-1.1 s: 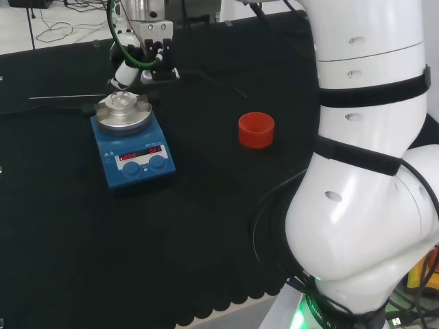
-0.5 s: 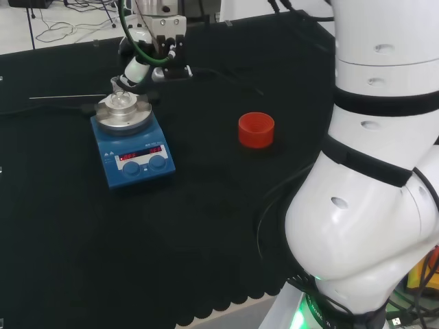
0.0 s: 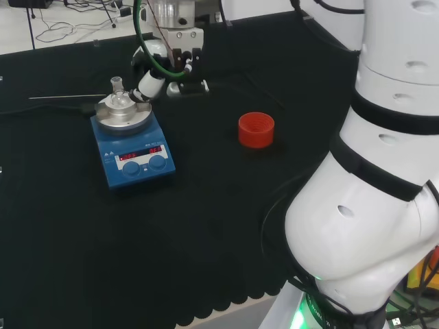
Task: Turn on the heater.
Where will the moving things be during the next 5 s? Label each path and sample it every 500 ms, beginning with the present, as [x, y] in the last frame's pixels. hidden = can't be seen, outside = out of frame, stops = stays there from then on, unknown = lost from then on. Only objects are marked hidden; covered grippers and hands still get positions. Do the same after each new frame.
robot's hand: [135, 86] [151, 107] [158, 127] [146, 122] [155, 131] [145, 163] [148, 167] [154, 167] [155, 169] stops

